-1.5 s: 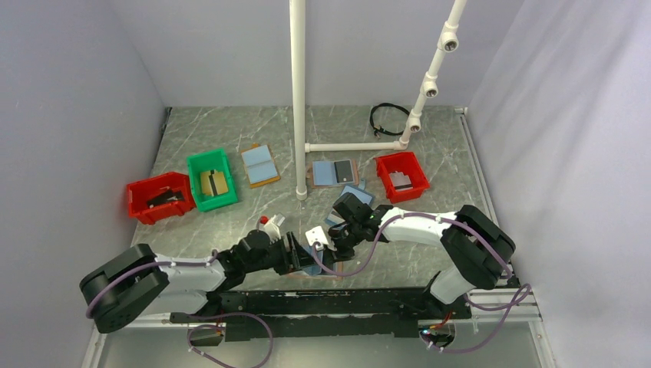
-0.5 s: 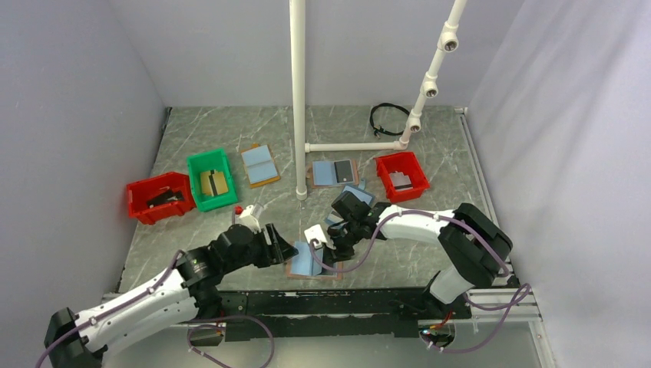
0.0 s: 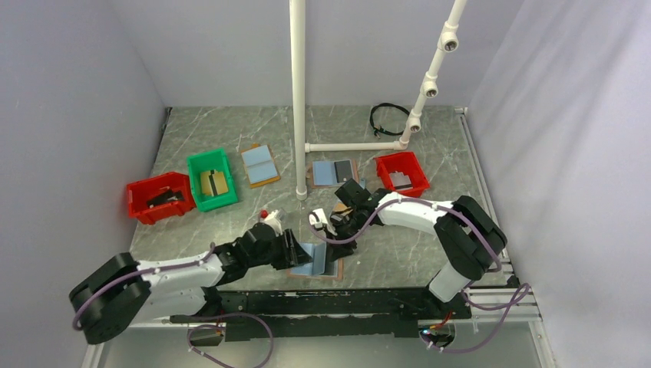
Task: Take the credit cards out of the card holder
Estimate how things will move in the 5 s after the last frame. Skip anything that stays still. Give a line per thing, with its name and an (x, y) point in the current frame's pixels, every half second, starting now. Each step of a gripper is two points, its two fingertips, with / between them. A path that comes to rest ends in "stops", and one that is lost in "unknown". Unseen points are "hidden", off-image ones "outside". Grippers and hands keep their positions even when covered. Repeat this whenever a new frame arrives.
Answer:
robot's left gripper: (304, 261)/(311, 259) (310, 257)/(316, 256) (310, 257)/(316, 255) (311, 258)/(317, 257) (313, 256)/(319, 254) (310, 253)/(317, 251) (309, 255)/(318, 252) (310, 253)/(320, 250) stops
robot's right gripper: (330, 261)/(327, 254) (326, 264)/(323, 256) (325, 264)/(324, 255) (324, 261)/(326, 254) (325, 251)/(325, 251) (327, 249)/(327, 249) (326, 249)/(327, 249) (325, 250)/(327, 248) (320, 254)/(321, 253) (315, 255)/(318, 254) (313, 252)/(316, 252)

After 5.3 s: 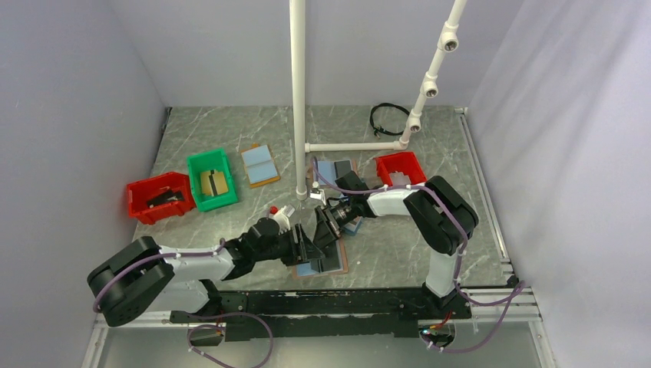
brown card holder with blue sleeves: (320, 259) (320, 258) (320, 256) (318, 249) (317, 241) (317, 238) (320, 237) (318, 237) (313, 240) (301, 256) (300, 256)
black credit card: (323, 259) (309, 259) (309, 257) (310, 250) (311, 241) (313, 238) (314, 237) (315, 236) (317, 237) stops
robot's left gripper: (314, 258)/(323, 255) (304, 260)/(310, 258) (306, 257)/(306, 257) (304, 251)/(304, 251) (308, 243)/(308, 243) (311, 241)/(311, 241) (312, 239)/(312, 239) (311, 237)/(312, 238) (304, 238)/(304, 238) (295, 250)/(295, 250) (275, 258)/(282, 254)
robot's right gripper: (311, 250)/(314, 250) (315, 246)/(318, 244) (327, 228)/(327, 222) (326, 240)/(326, 238) (324, 242)/(324, 240) (323, 241)/(323, 240) (323, 240)/(323, 239) (323, 240)/(323, 240) (324, 241)/(324, 241) stops

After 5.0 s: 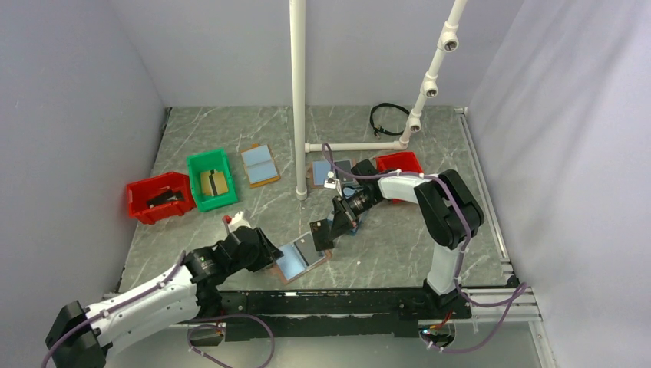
black credit card: (321, 235) (327, 225) (331, 220) (333, 220) (334, 220) (315, 223) (280, 226) (244, 230) hidden hidden hidden
robot's left gripper: (273, 257)/(281, 253) (273, 232)/(293, 231) (298, 225)/(317, 229) (314, 222)/(329, 227) (325, 222)/(333, 225) (331, 224)/(331, 224) (310, 229)/(310, 229) (247, 226)/(247, 226) (186, 186)/(186, 186) (157, 173)/(157, 173) (150, 183)/(150, 183)
robot's right gripper: (329, 238)/(329, 238) (334, 228)/(334, 228) (340, 226)/(340, 226) (342, 224)/(342, 224) (342, 225)/(342, 224) (342, 225)/(342, 225) (344, 223)/(343, 216) stops

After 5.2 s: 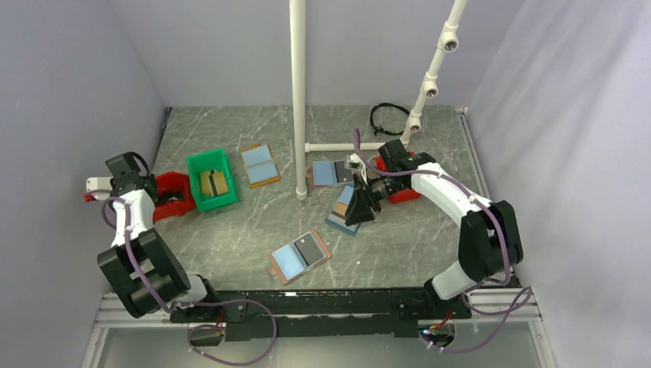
robot's left gripper: (151, 190)/(151, 189) (158, 197)/(157, 172) (227, 200)/(236, 183) (270, 247)/(281, 235) (290, 260)/(299, 253) (297, 255)/(304, 249) (296, 252)/(303, 246) (299, 252)/(306, 246) stops
robot's right gripper: (346, 223)/(345, 216) (347, 224)/(346, 216) (347, 228)/(345, 216) (329, 235)/(330, 229) (319, 242)/(323, 241) (317, 242)/(322, 241) (317, 242)/(321, 240) (317, 243)/(319, 243) (316, 244)/(319, 243) (317, 239)/(321, 237) (317, 244)/(320, 243)

